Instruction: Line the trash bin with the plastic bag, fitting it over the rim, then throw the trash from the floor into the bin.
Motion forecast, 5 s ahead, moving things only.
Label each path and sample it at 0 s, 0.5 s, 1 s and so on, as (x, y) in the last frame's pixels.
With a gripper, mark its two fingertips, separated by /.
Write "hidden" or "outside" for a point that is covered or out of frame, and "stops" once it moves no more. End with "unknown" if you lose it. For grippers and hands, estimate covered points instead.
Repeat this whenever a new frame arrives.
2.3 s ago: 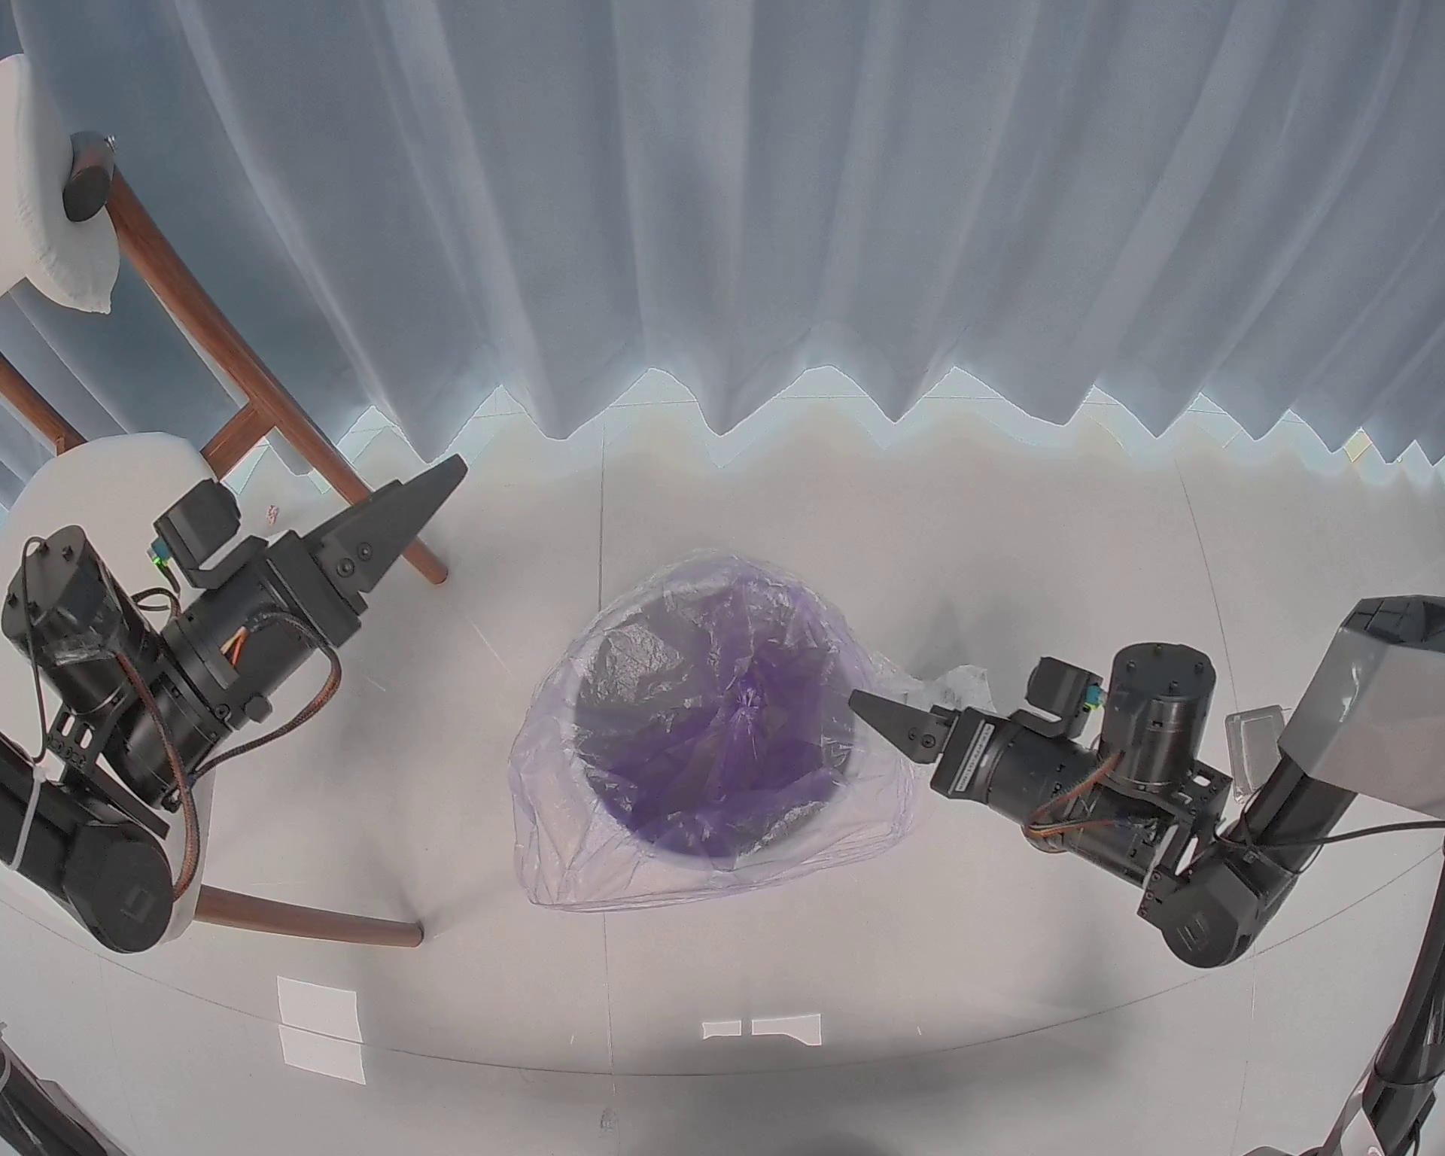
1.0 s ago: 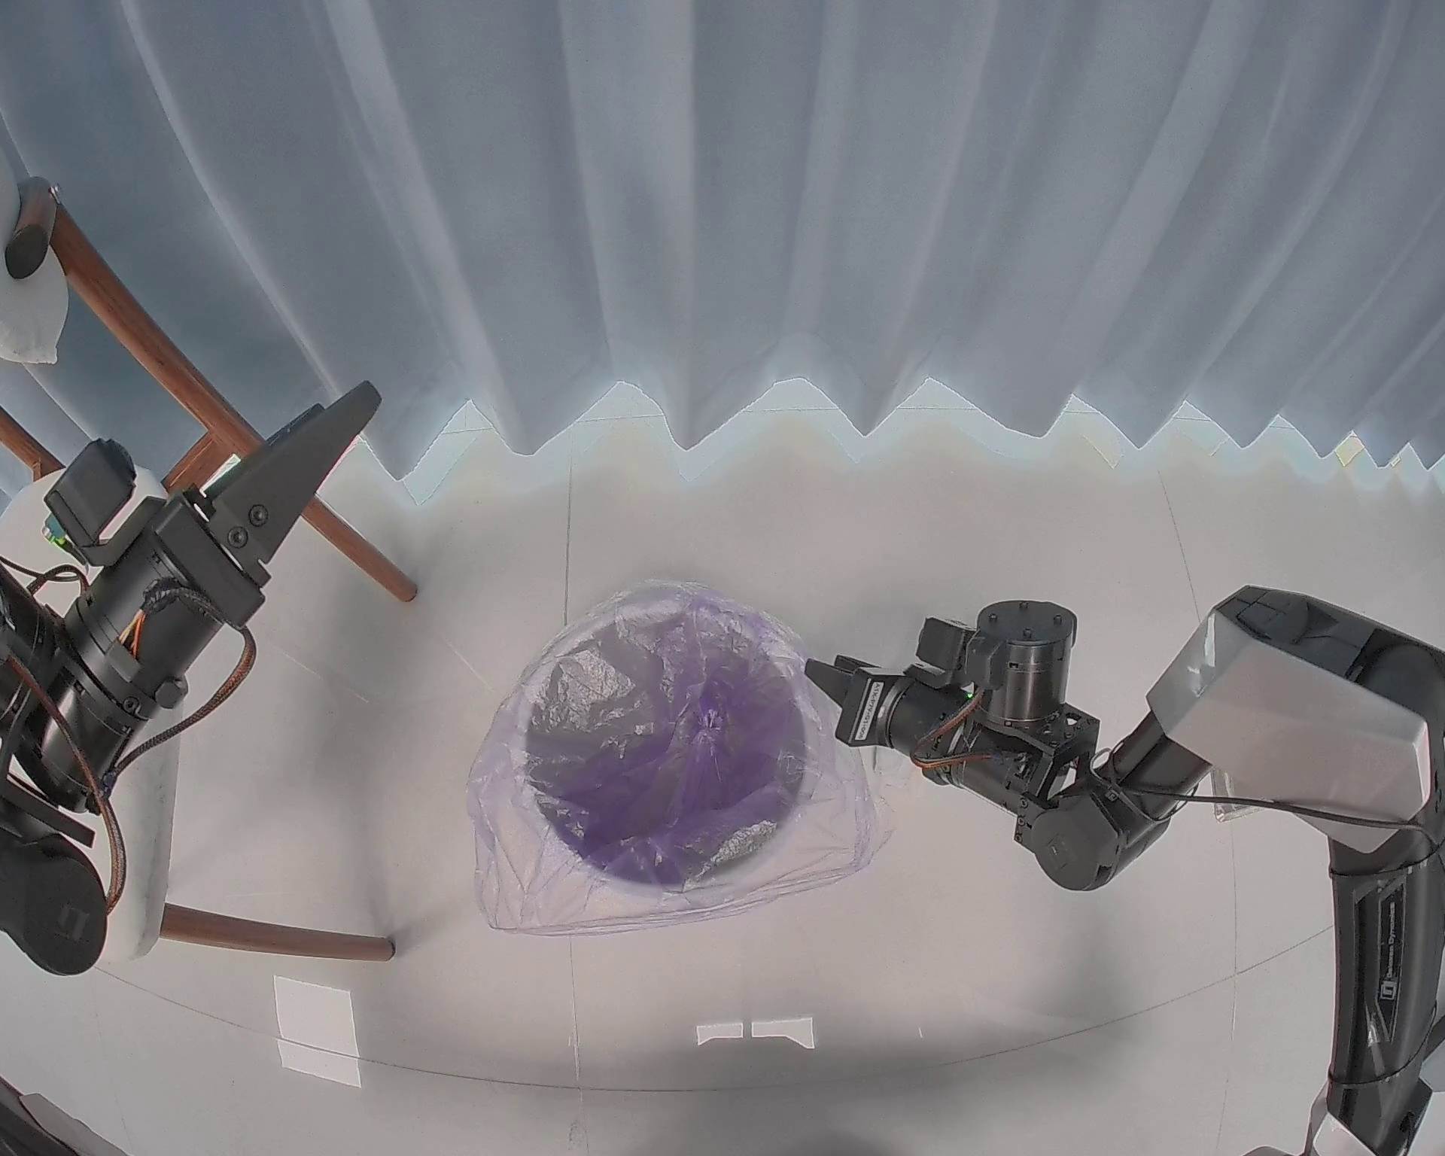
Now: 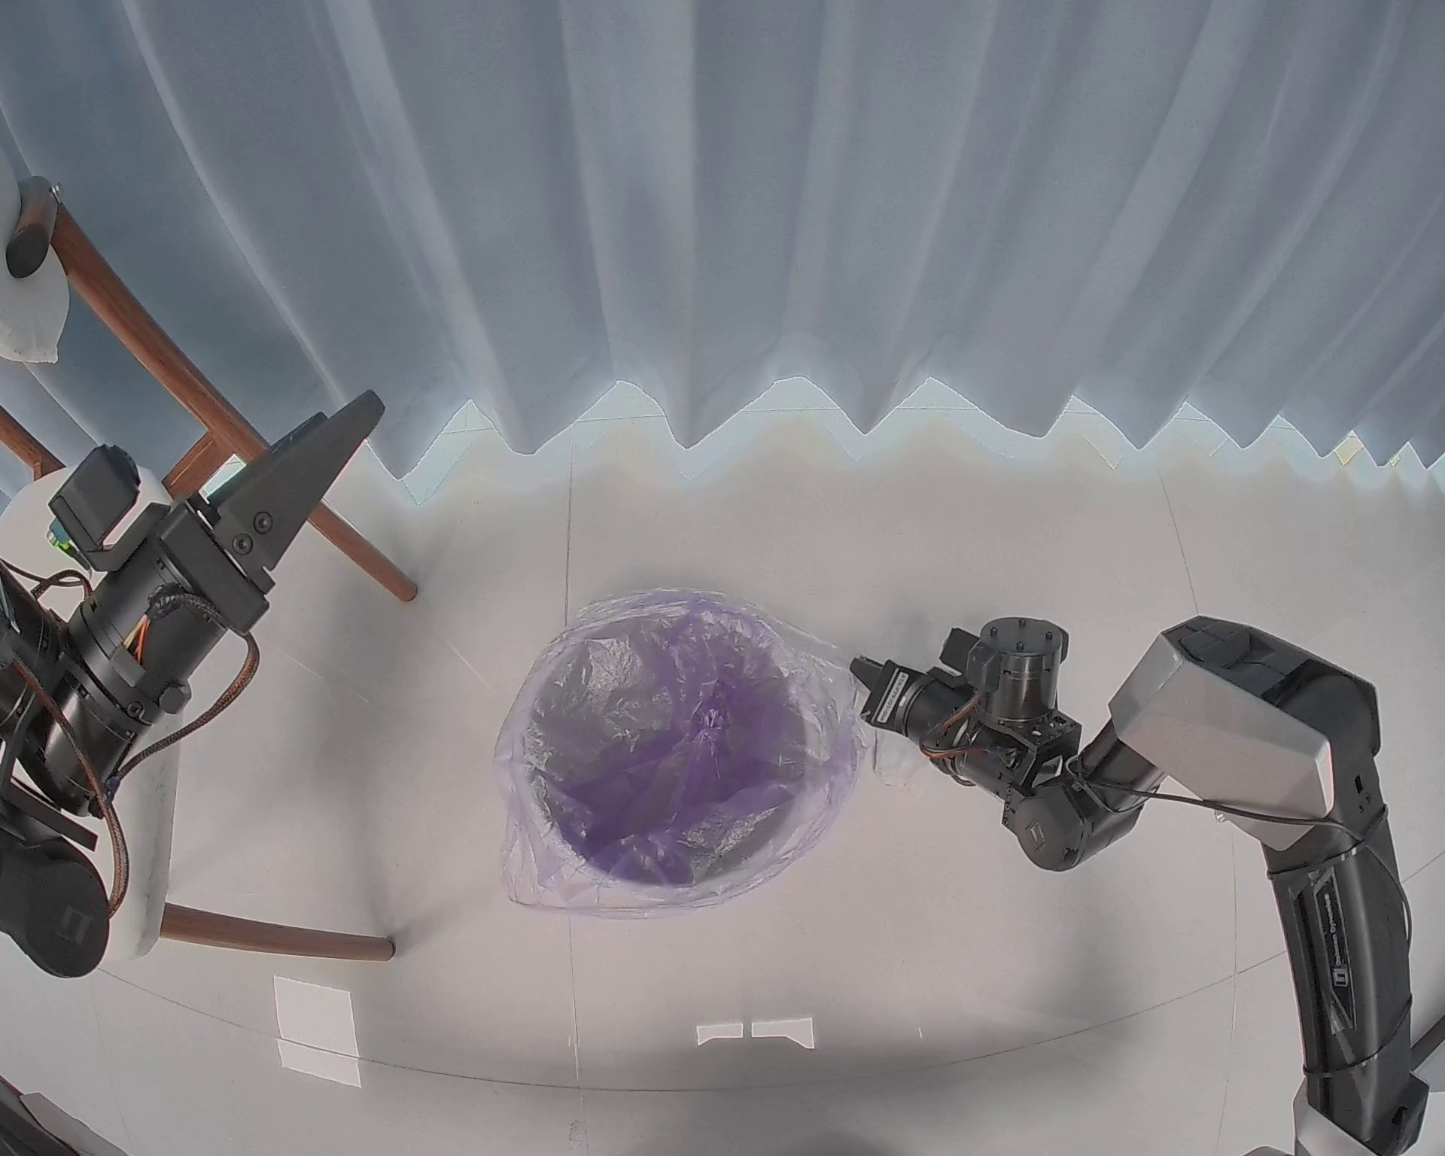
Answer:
white trash bin: (668, 747) (668, 747) (668, 728) (668, 679) (669, 644) (671, 638) stops
purple plastic bag: (673, 752) (671, 752) (671, 732) (673, 681) (673, 647) (673, 640) stops
robot's left gripper: (320, 420)/(367, 406) (331, 431)/(380, 421) (331, 410)/(374, 389) (338, 413)/(378, 391) (342, 431)/(384, 415) (343, 434)/(386, 419) (344, 436)/(386, 421) (344, 439)/(387, 424) (351, 444)/(396, 434) (350, 443)/(396, 432) (348, 429)/(390, 420)
robot's right gripper: (859, 670)/(863, 671) (850, 696)/(856, 699) (853, 713)/(915, 751) (771, 784)/(842, 808) (749, 746)/(819, 768) (761, 733)/(808, 749) (793, 750)/(796, 751) (813, 752)/(817, 754) (809, 757)/(816, 760) (798, 768)/(863, 800) (875, 731)/(935, 791)

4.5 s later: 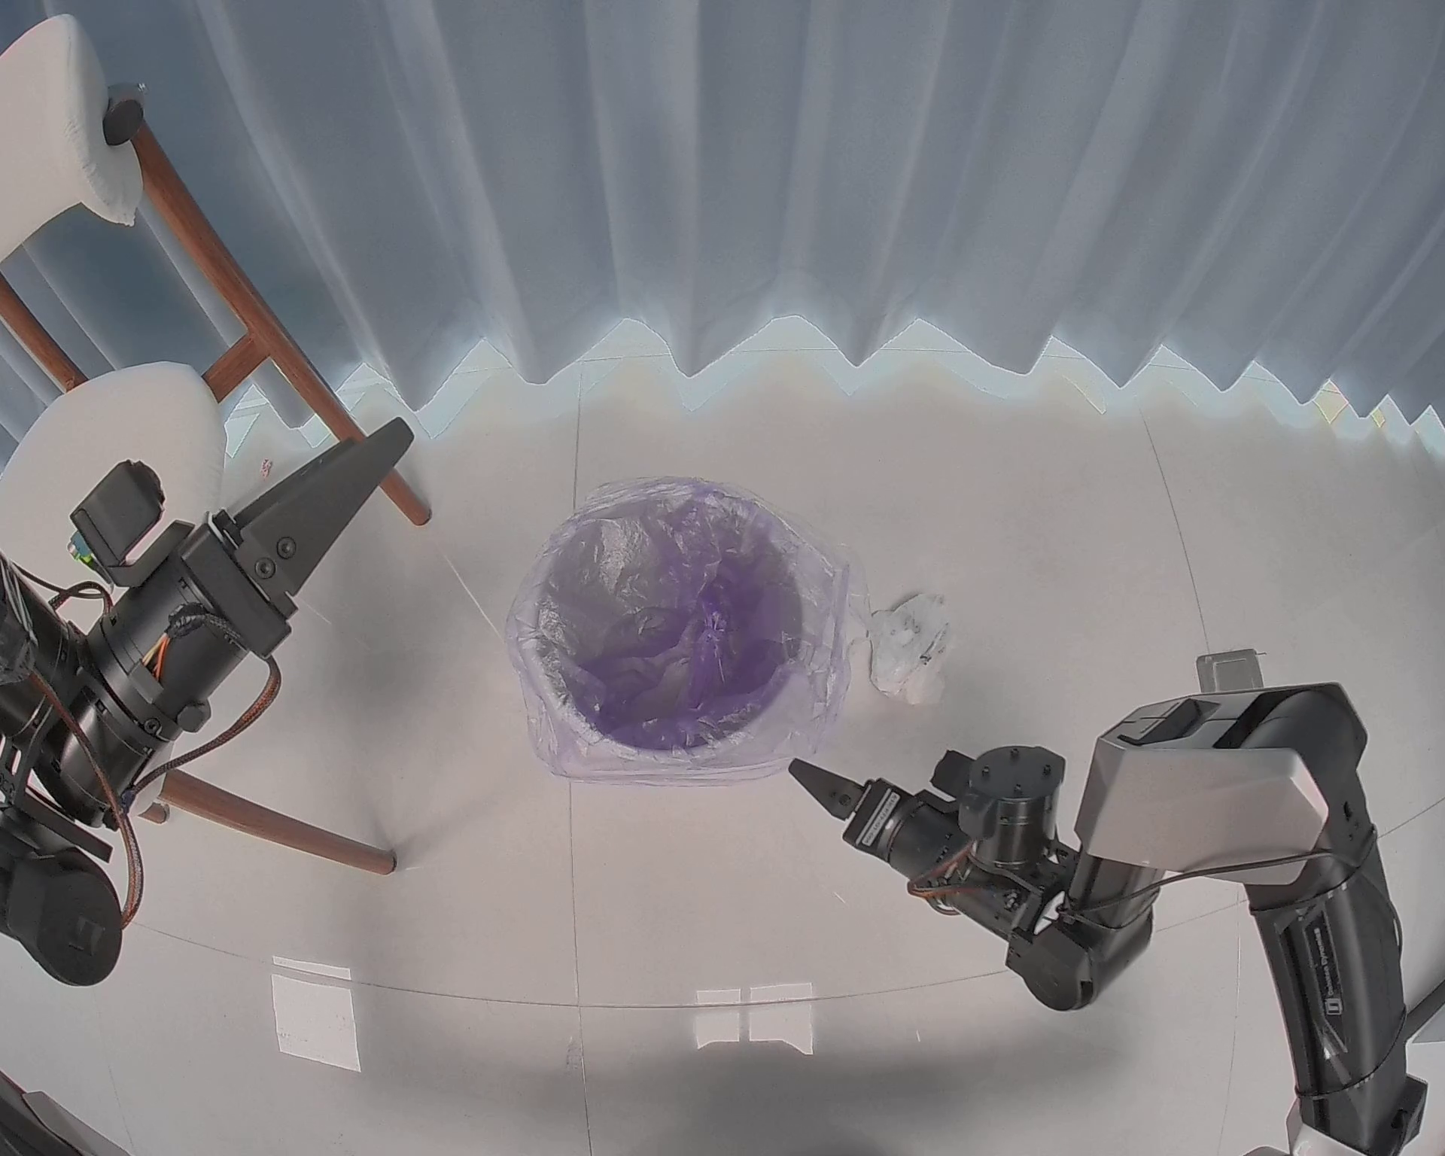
white trash bin: (671, 630) (671, 630) (671, 630) (671, 634) (671, 697) (693, 786) (770, 792) (777, 797) (770, 727) stops
purple plastic bag: (675, 632) (675, 632) (675, 632) (675, 638) (674, 703) (700, 792) (774, 799) (781, 804) (774, 734) stops
robot's left gripper: (350, 443)/(396, 432) (348, 429)/(390, 420) (335, 425)/(373, 421) (312, 423)/(351, 414) (307, 420)/(346, 411) (334, 434)/(366, 435) (390, 449)/(417, 465) (405, 468)/(421, 462) (372, 446)/(388, 439) (328, 400)/(305, 341) (288, 365)/(231, 286)
robot's right gripper: (798, 768)/(863, 800) (875, 731)/(935, 791) (882, 696)/(946, 753) (815, 741)/(898, 773) (786, 696)/(872, 731) (703, 743)/(801, 769) (691, 739)/(786, 765) (702, 719)/(793, 748) (701, 689)/(791, 721) (759, 697)/(764, 699) (763, 713)/(768, 715)

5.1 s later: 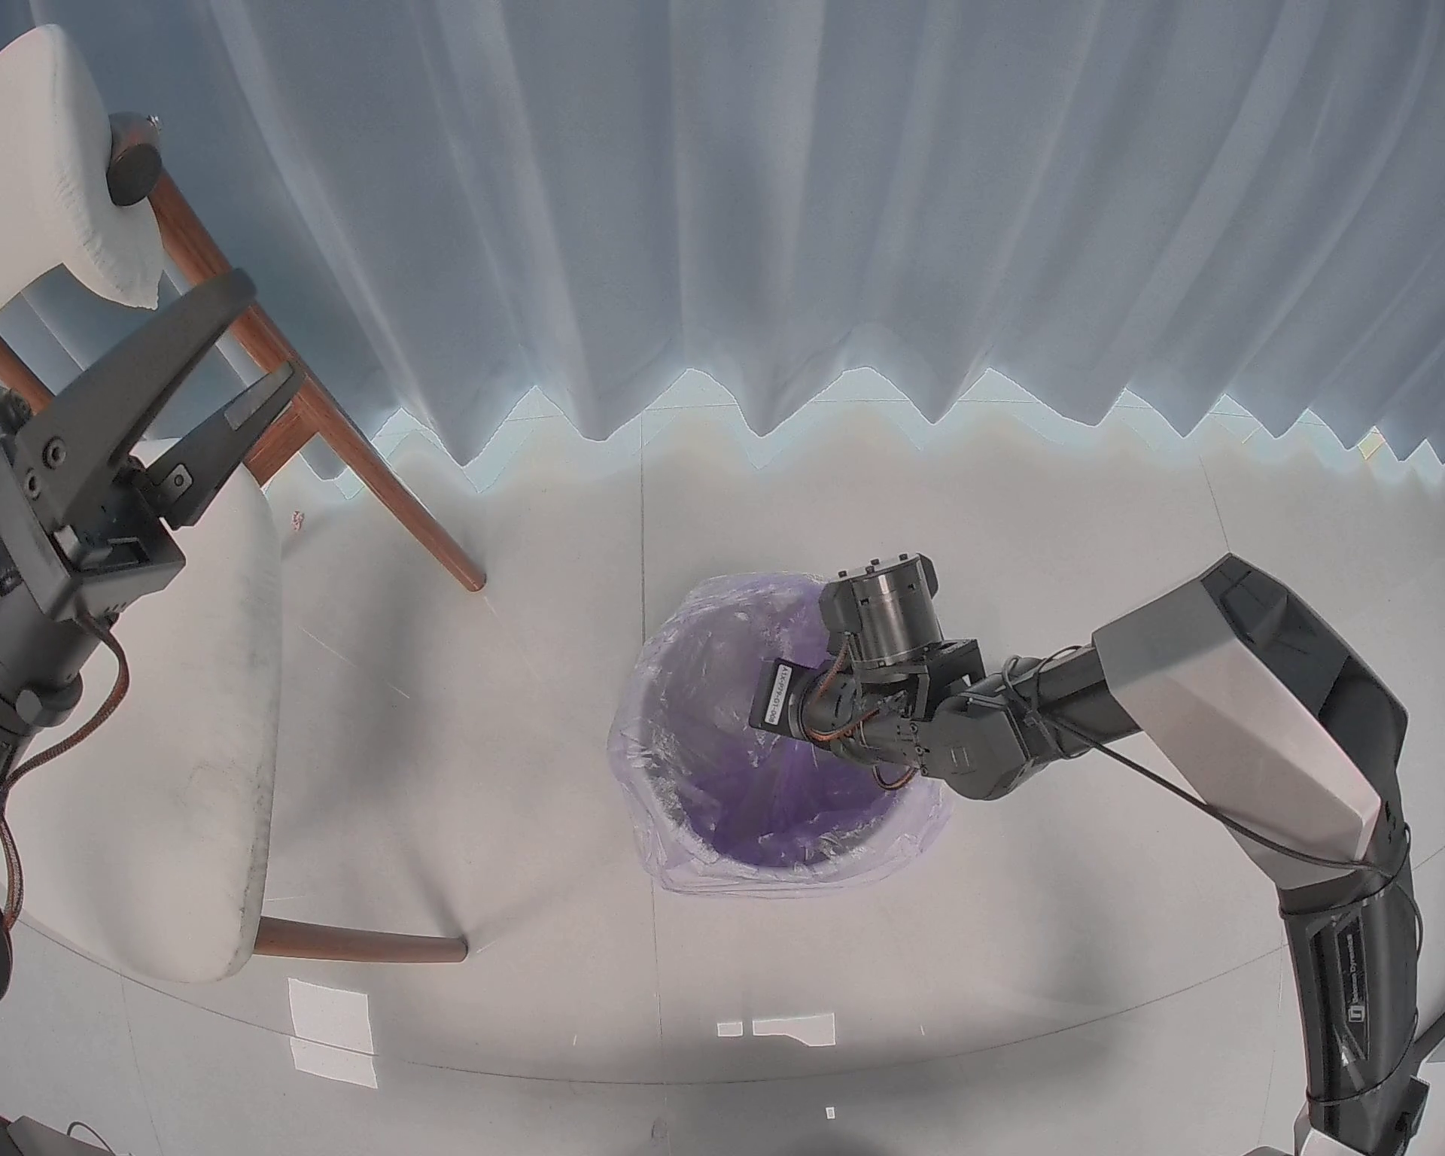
white trash bin: (772, 729) (774, 736) (774, 740) (774, 741) (774, 739) (771, 737) (770, 736) (770, 736) (770, 729) (768, 694) (768, 671)
purple plastic bag: (777, 736) (779, 741) (779, 744) (779, 745) (777, 741) (775, 739) (774, 738) (772, 738) (772, 732) (769, 701) (768, 680)
robot's left gripper: (287, 364)/(230, 285) (287, 367)/(230, 289) (293, 375)/(235, 299) (298, 382)/(239, 307) (299, 383)/(239, 308) (297, 381)/(236, 307) (304, 386)/(241, 318) (312, 388)/(246, 320) (313, 371)/(244, 294) (316, 367)/(251, 285) (305, 338)/(246, 240)
robot's right gripper: (761, 704)/(767, 705) (752, 651)/(758, 652) (779, 703)/(784, 704) (776, 722)/(782, 723) (767, 659)/(772, 660) (752, 663)/(758, 665) (728, 749)/(734, 751) (717, 734)/(723, 736) (755, 661)/(761, 664) (754, 652)/(760, 654) (764, 639)/(770, 642)

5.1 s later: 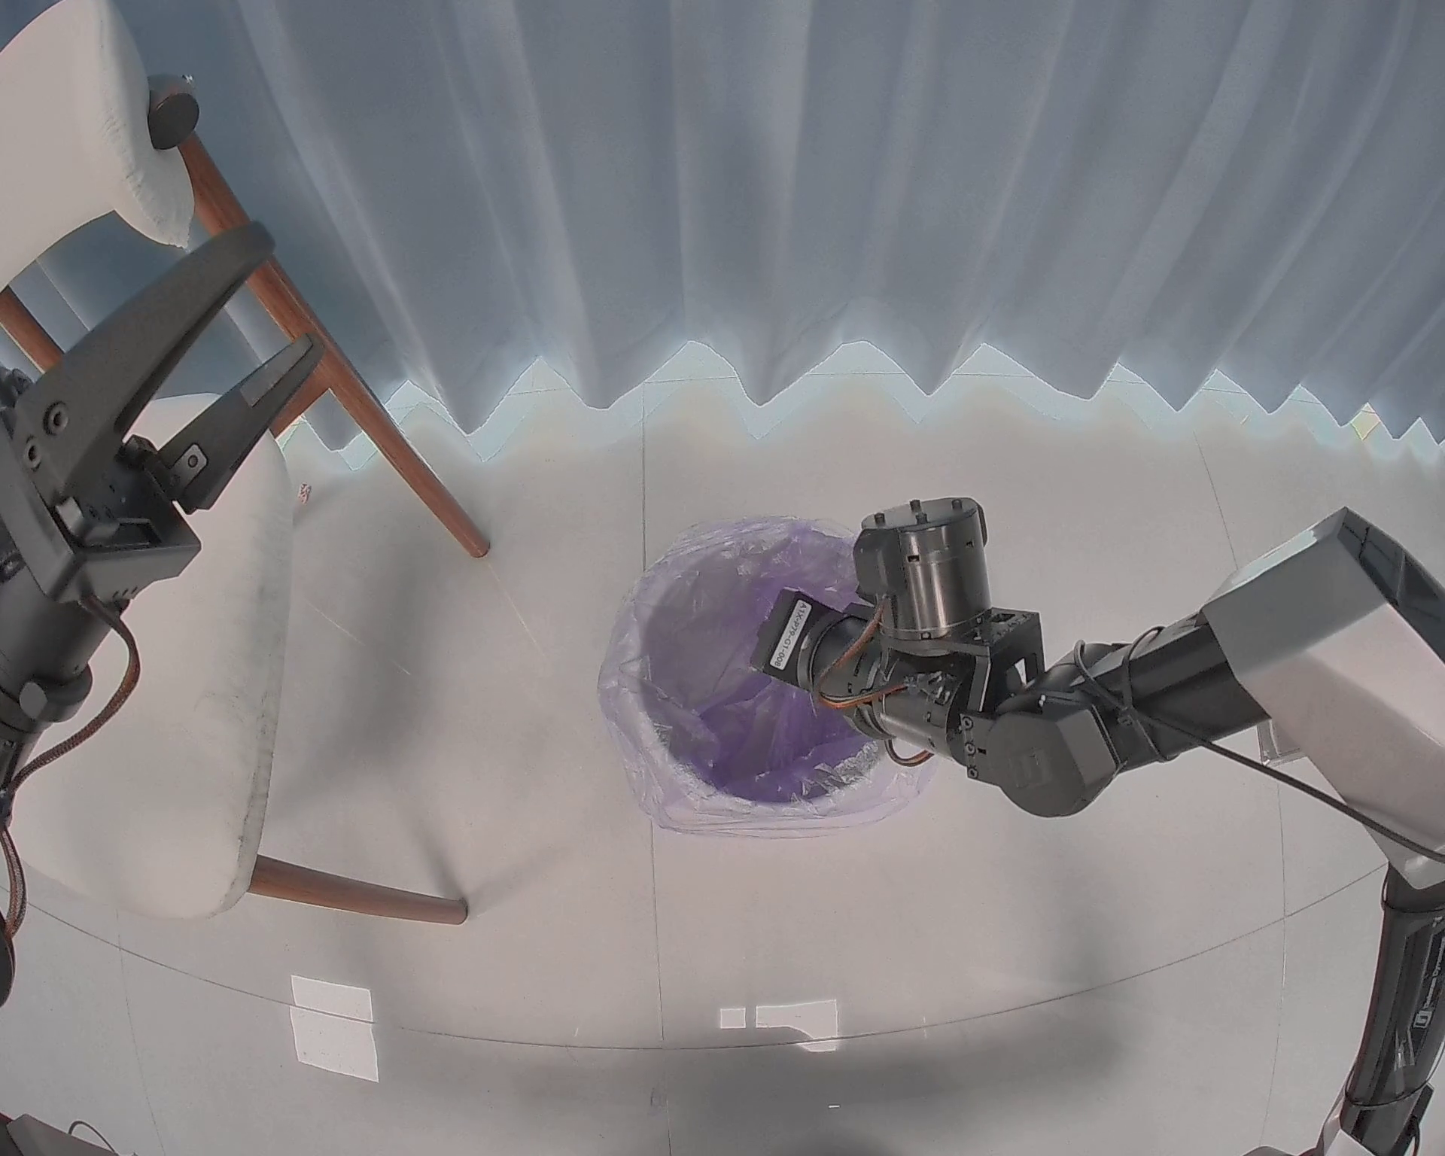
white trash bin: (768, 668) (772, 619) (773, 607) stops
purple plastic bag: (768, 677) (772, 623) stops
robot's left gripper: (305, 335)/(245, 237) (311, 346)/(249, 251) (327, 379)/(260, 300) (328, 382)/(259, 304) (332, 388)/(262, 313) (333, 390)/(263, 315) (327, 382)/(253, 306) (318, 375)/(243, 299) (313, 361)/(237, 286) (334, 319)/(281, 236) (392, 364)/(370, 298)
robot's right gripper: (768, 636)/(774, 639) (770, 612)/(776, 613) (796, 625)/(802, 626) (836, 678)/(843, 678) (817, 581)/(824, 582) (854, 573)/(861, 573) (844, 564)/(851, 565) (769, 525)/(776, 529) (833, 574)/(840, 578) (945, 517)/(949, 522) (917, 603)/(921, 607)

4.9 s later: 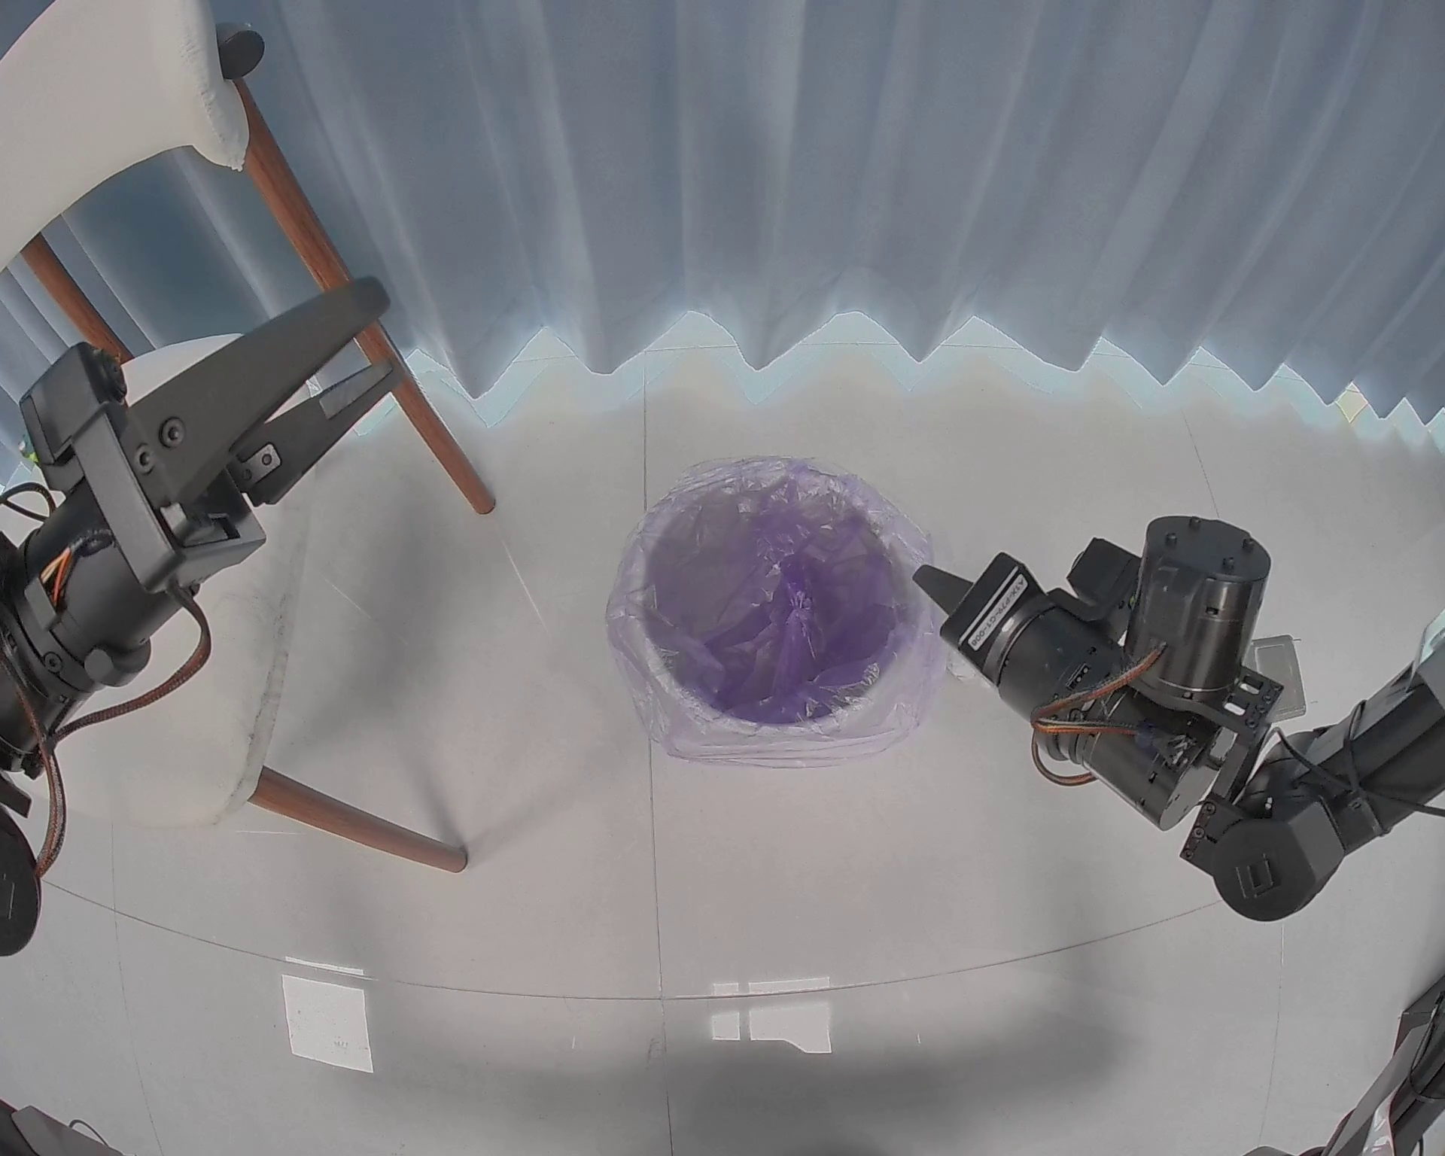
white trash bin: (774, 605) (774, 605) (774, 605) (774, 605) (764, 614) (765, 623) (811, 650) (846, 739) (834, 780) (829, 795) (823, 810)
purple plastic bag: (774, 612) (774, 612) (774, 612) (774, 612) (766, 623) (765, 633) (801, 657) (834, 745) (821, 784) (817, 800) (814, 816)
robot's left gripper: (387, 361)/(364, 293) (391, 370)/(371, 307) (387, 373)/(352, 321) (406, 393)/(370, 361) (407, 392)/(371, 361) (414, 386)/(370, 356) (427, 409)/(422, 355) (435, 443)/(447, 342) (537, 574)/(571, 489) (567, 631)/(615, 576) (590, 628)/(592, 626)
robot's right gripper: (924, 583)/(929, 587) (898, 633)/(903, 636) (844, 565)/(940, 618) (818, 609)/(913, 649) (854, 637)/(865, 642) (895, 643)/(908, 649) (1002, 635)/(1015, 641) (1040, 696)/(1052, 697) (1029, 728)/(1042, 729) (1017, 750)/(1030, 749) (1015, 753)/(1028, 752)

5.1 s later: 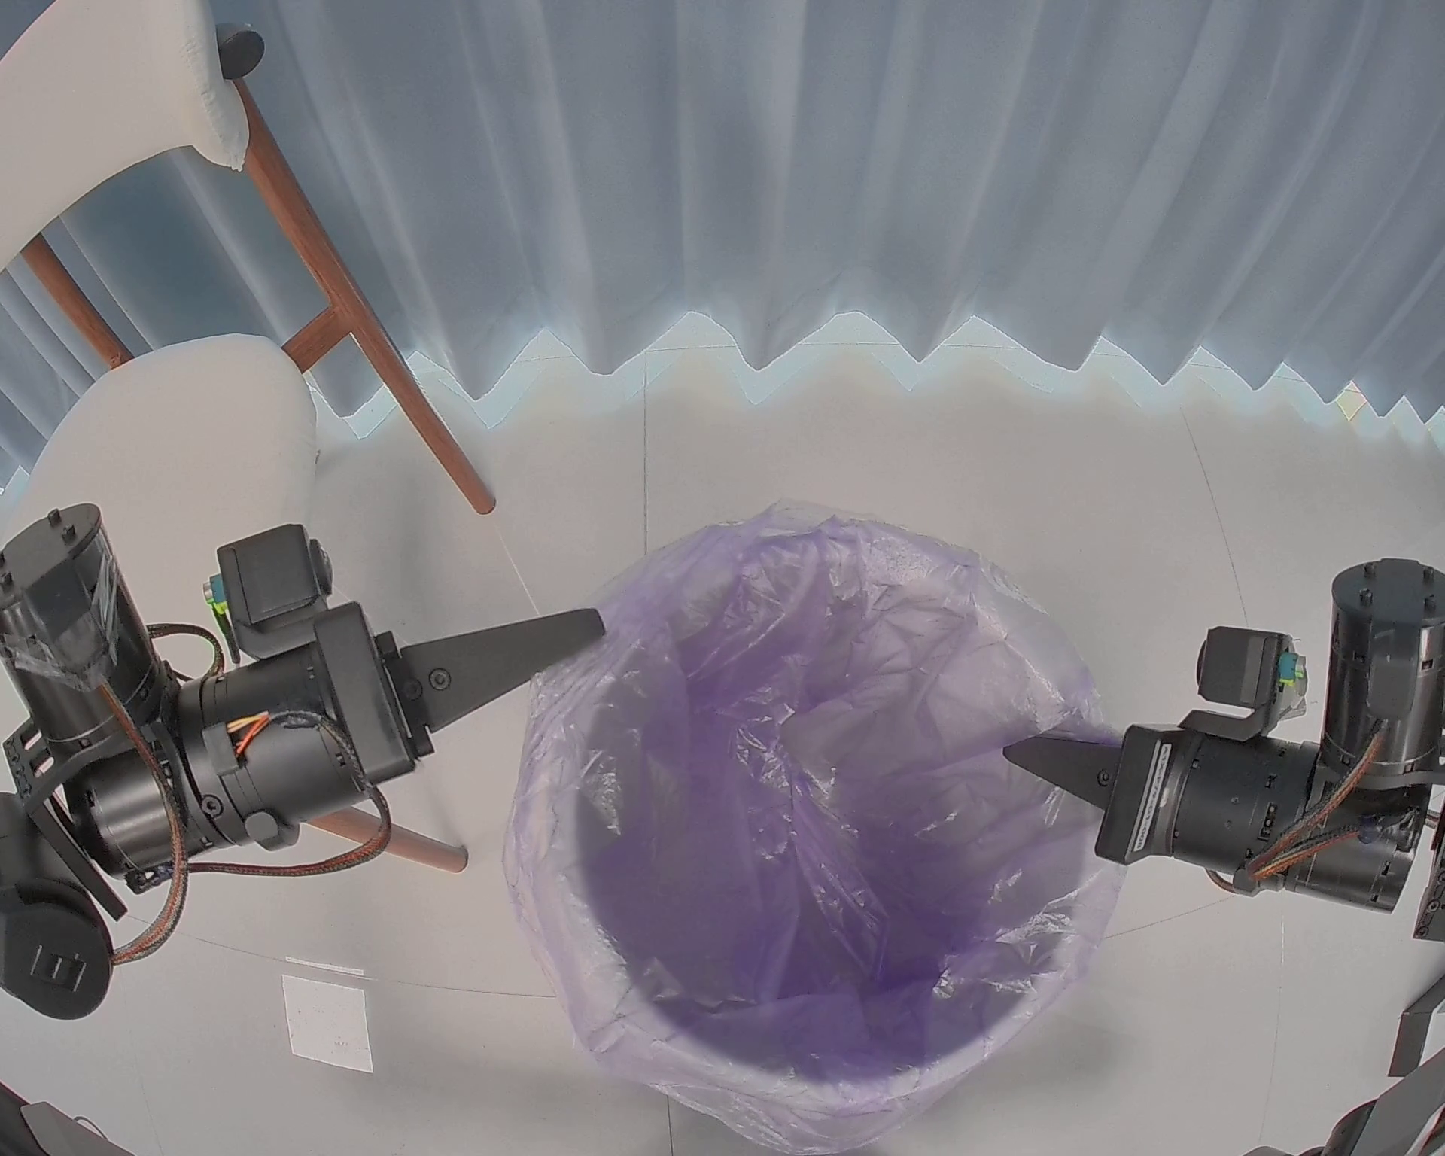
white trash bin: (822, 813) (824, 817) (829, 802) (842, 769) (857, 756) (877, 700) (867, 568) (835, 546) (822, 560) (802, 569) (795, 571)
purple plastic bag: (813, 820) (811, 813) (817, 804) (833, 775) (848, 763) (871, 709) (873, 561) (835, 537) (822, 553) (797, 569) (786, 569)
robot's left gripper: (590, 627)/(592, 625) (556, 583)/(558, 580) (545, 578)/(547, 575) (546, 580)/(549, 577) (557, 596)/(563, 587) (471, 566)/(502, 498) (452, 536)/(467, 457) (546, 636)/(571, 588) (605, 709)/(646, 684) (639, 704)/(678, 687) (657, 712)/(660, 711)
robot's right gripper: (1015, 752)/(1028, 752) (1016, 751)/(1029, 750) (1030, 731)/(1042, 731) (1058, 675)/(1069, 677) (1071, 655)/(1080, 658) (1095, 605)/(1104, 611) (1072, 510)/(1080, 525) (1025, 504)/(1033, 520) (1010, 518)/(1019, 534) (987, 541)/(996, 555) (987, 538)/(996, 553)

